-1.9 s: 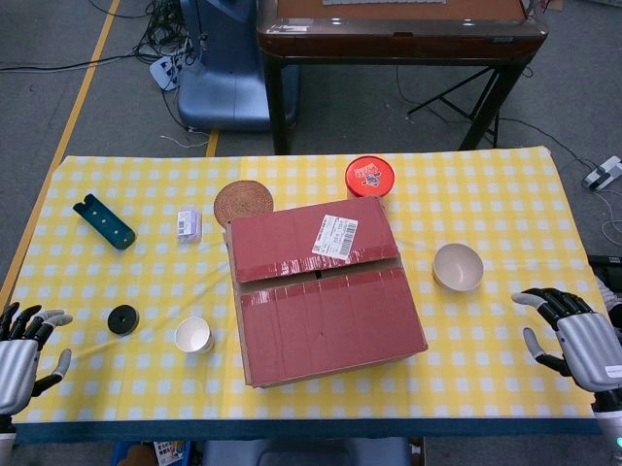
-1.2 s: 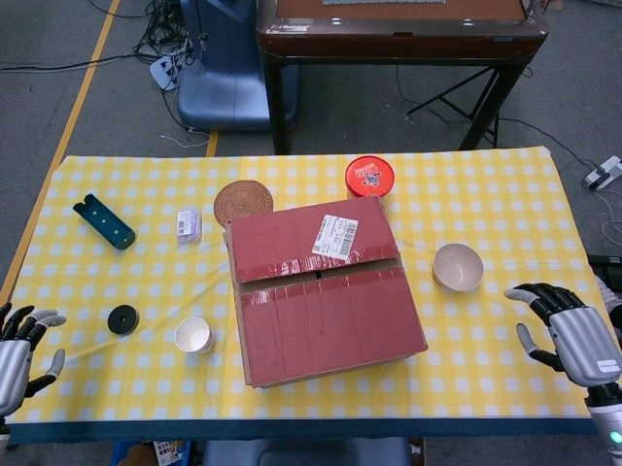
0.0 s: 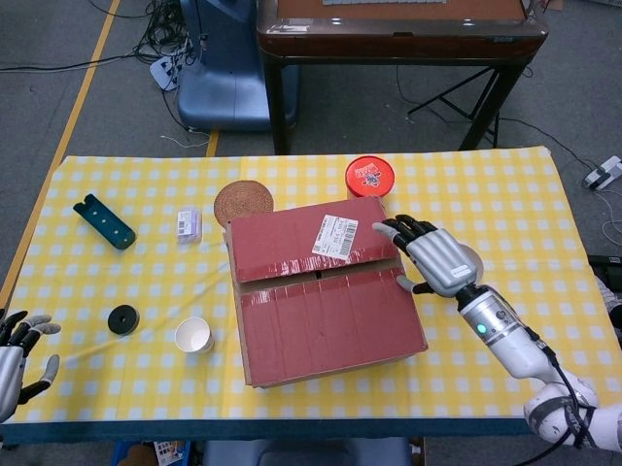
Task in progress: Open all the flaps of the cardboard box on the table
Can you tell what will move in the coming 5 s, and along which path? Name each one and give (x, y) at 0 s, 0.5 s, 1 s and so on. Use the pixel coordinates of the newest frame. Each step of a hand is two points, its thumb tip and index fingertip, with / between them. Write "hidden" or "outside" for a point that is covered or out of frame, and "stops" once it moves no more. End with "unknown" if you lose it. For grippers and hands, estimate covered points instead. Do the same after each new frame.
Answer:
red cardboard box: (323, 290) (323, 290) (323, 287) (319, 267) (318, 266) (320, 272) stops
left hand: (55, 355)/(60, 328) (56, 354)/(61, 328) (52, 354)/(57, 327) (48, 356)/(52, 329) (46, 351)/(51, 324) (68, 330)/(75, 301) (120, 304)/(132, 274) (138, 298)/(149, 269) (131, 297)/(141, 268) (123, 296)/(133, 267) (123, 293)/(133, 263)
right hand: (398, 278)/(373, 225) (372, 263)/(345, 208) (375, 217)/(351, 155) (378, 177)/(368, 116) (381, 164)/(377, 105) (400, 187)/(393, 132) (426, 230)/(407, 194) (410, 256)/(384, 241) (391, 266)/(369, 260) (396, 268)/(372, 266) (412, 272)/(382, 272)

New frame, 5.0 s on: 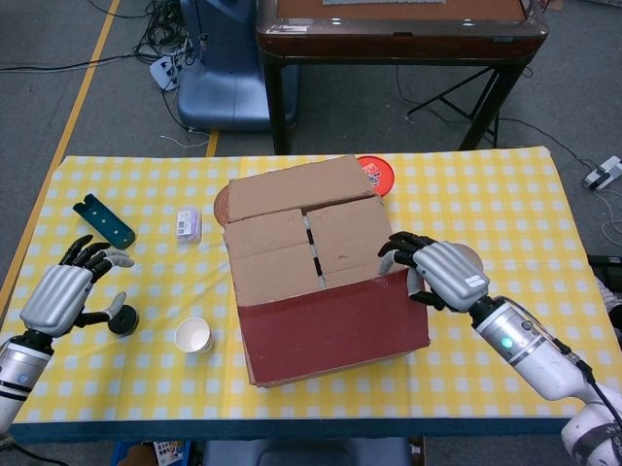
red cardboard box: (320, 272) (320, 272) (320, 274) (324, 294) (325, 300) stops
left hand: (123, 293)/(133, 263) (124, 291)/(134, 263) (126, 292)/(136, 264) (129, 291)/(138, 263) (167, 297)/(182, 270) (251, 319)/(269, 291) (299, 325)/(313, 295) (326, 327)/(334, 297) (330, 330)/(333, 302) (327, 322)/(326, 299) (306, 310)/(301, 290)
right hand: (412, 272)/(382, 272) (422, 295)/(382, 300) (442, 317)/(398, 333) (459, 322)/(415, 344) (473, 282)/(433, 284) (486, 256)/(452, 248) (496, 254)/(461, 243) (503, 255)/(469, 245) (510, 257)/(475, 246) stops

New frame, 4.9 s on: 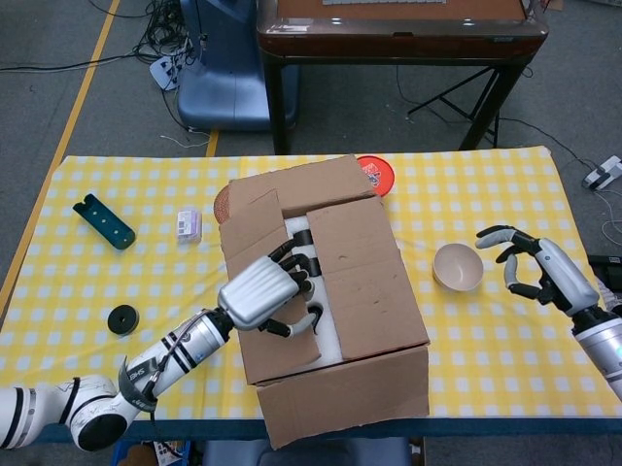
red cardboard box: (324, 300) (324, 300) (311, 299) (305, 301) (304, 302) (304, 302) (304, 302) (304, 302) (308, 302) stops
left hand: (315, 315)/(310, 293) (269, 294)/(265, 276) (222, 279)/(218, 263) (193, 273)/(189, 260) (176, 269)/(176, 249) (151, 276)/(150, 256) (137, 281)/(135, 263) (132, 282)/(131, 265) (131, 280)/(130, 263) (130, 275)/(129, 258) (131, 271)/(130, 254)
right hand: (512, 255)/(477, 245) (504, 255)/(468, 243) (498, 254)/(463, 243) (480, 265)/(444, 257) (430, 285)/(393, 281) (366, 307)/(338, 302) (337, 320)/(315, 313) (336, 322)/(315, 316) (342, 317)/(320, 309) (352, 306)/(331, 293) (379, 289)/(358, 272)

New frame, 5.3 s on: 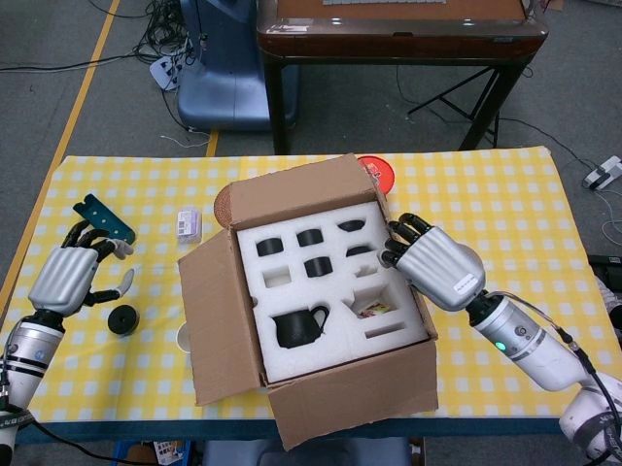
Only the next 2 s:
red cardboard box: (312, 303) (327, 296) (322, 299) stops
left hand: (132, 270)/(131, 252) (134, 270)/(134, 252) (133, 270)/(133, 252) (105, 278)/(103, 260) (74, 307)/(70, 287)
right hand: (403, 275)/(381, 262) (460, 261)/(438, 242) (494, 256)/(472, 247) (521, 282)/(497, 273) (536, 312)/(510, 300)

